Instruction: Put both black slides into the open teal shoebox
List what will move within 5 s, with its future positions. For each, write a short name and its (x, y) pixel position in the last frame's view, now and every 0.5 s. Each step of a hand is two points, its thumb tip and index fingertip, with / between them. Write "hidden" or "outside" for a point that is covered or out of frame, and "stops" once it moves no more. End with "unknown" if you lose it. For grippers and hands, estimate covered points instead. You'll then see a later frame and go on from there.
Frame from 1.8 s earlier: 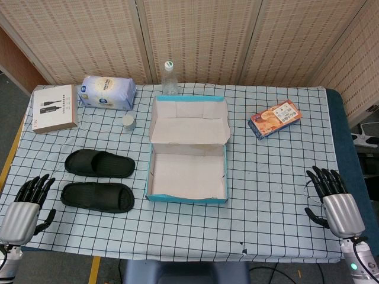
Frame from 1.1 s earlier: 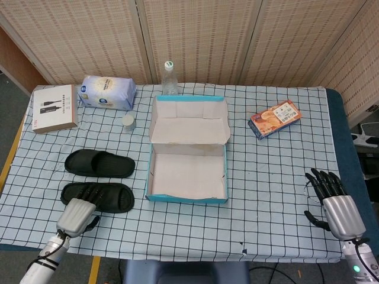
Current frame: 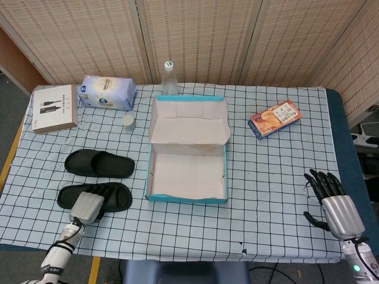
black slide sandal: (95, 198) (85, 205) (85, 199) (114, 189) (152, 174) (176, 166) (187, 165) (187, 164) (185, 166) (183, 167) (180, 166)
left robot hand: (104, 212)/(113, 187) (92, 214)/(102, 187) (88, 207)/(98, 181) (117, 195)/(128, 171) (160, 173)/(168, 155) (191, 161)/(198, 146) (204, 159)/(213, 145) (203, 159)/(212, 146) (201, 162)/(208, 149) (198, 163)/(211, 147) (194, 161)/(211, 143)
right robot hand: (304, 212)/(305, 175) (303, 214)/(302, 176) (302, 214)/(300, 176) (299, 214)/(298, 176) (298, 213)/(296, 175) (298, 211)/(297, 174) (300, 210)/(299, 173) (300, 210)/(299, 173) (299, 211)/(297, 174) (298, 212)/(296, 175) (297, 213)/(294, 176)

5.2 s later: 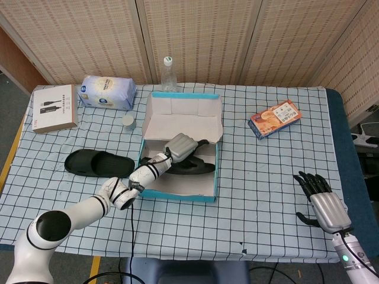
black slide sandal: (178, 165) (177, 169) (174, 166) (178, 172) (178, 173) (177, 171) (177, 169) (180, 169) stops
teal shoebox: (181, 147) (181, 151) (178, 150) (182, 154) (182, 156) (181, 153) stops
left robot hand: (192, 160)/(208, 143) (194, 169)/(210, 144) (192, 168)/(207, 140) (197, 173)/(211, 146) (197, 175)/(211, 147) (196, 175)/(210, 150) (198, 175)/(215, 149) (190, 175)/(213, 141) (157, 176)/(179, 139) (113, 176)/(125, 144) (93, 179)/(99, 151)
right robot hand: (297, 213)/(294, 176) (296, 214)/(293, 177) (292, 215)/(287, 178) (239, 213)/(217, 183) (222, 205)/(198, 179) (226, 203)/(204, 180) (227, 201)/(207, 180) (228, 198)/(208, 175) (236, 192)/(216, 164) (263, 208)/(248, 174) (280, 227)/(269, 191)

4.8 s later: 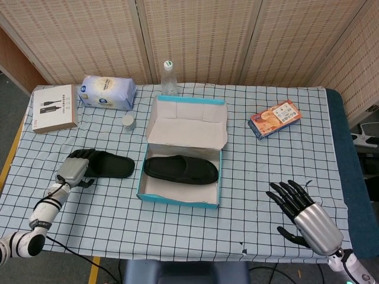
black slide sandal: (99, 164) (99, 164) (102, 164) (102, 158) (107, 144) (133, 150) (170, 178) (180, 186) (177, 187) (171, 189) (169, 191)
left robot hand: (93, 180)/(99, 153) (92, 178)/(97, 149) (95, 177)/(97, 149) (93, 171)/(96, 145) (98, 158)/(100, 132) (118, 164)/(125, 136) (151, 186)/(163, 159) (166, 191)/(176, 165) (164, 191)/(175, 167) (158, 193)/(168, 171) (157, 195)/(165, 176)
right robot hand: (278, 228)/(266, 192) (282, 225)/(272, 189) (283, 225)/(275, 189) (284, 225)/(275, 189) (283, 226)/(273, 191) (281, 228)/(271, 193) (282, 229)/(270, 194) (283, 225)/(272, 190) (282, 222)/(271, 187) stops

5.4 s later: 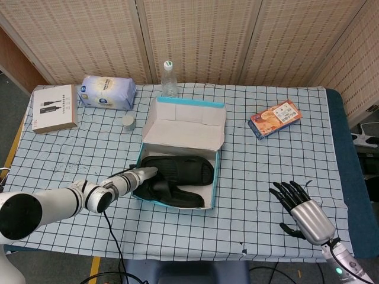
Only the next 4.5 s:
black slide sandal: (178, 170) (183, 170) (190, 168) (191, 167) (191, 167) (191, 167) (191, 167) (196, 164) (199, 162) (198, 162)
black slide sandal: (168, 194) (175, 191) (184, 187) (188, 188) (188, 189) (188, 189) (189, 189) (194, 187) (198, 184) (197, 185)
teal shoebox: (180, 153) (184, 153) (191, 152) (193, 151) (193, 151) (193, 151) (193, 151) (197, 148) (199, 146) (200, 146)
left robot hand: (157, 196)/(164, 179) (164, 194)/(173, 175) (172, 189)/(181, 168) (162, 170)/(171, 144) (127, 164)/(135, 135) (107, 169)/(114, 140) (104, 169)/(111, 141) (102, 169)/(109, 140) (101, 169)/(108, 140) (81, 177)/(82, 147)
right robot hand: (280, 224)/(269, 189) (281, 225)/(270, 191) (281, 225)/(270, 191) (269, 224)/(253, 193) (241, 216)/(215, 190) (206, 207)/(177, 189) (184, 202)/(156, 187) (181, 198)/(158, 184) (183, 195)/(161, 182) (222, 195)/(206, 171)

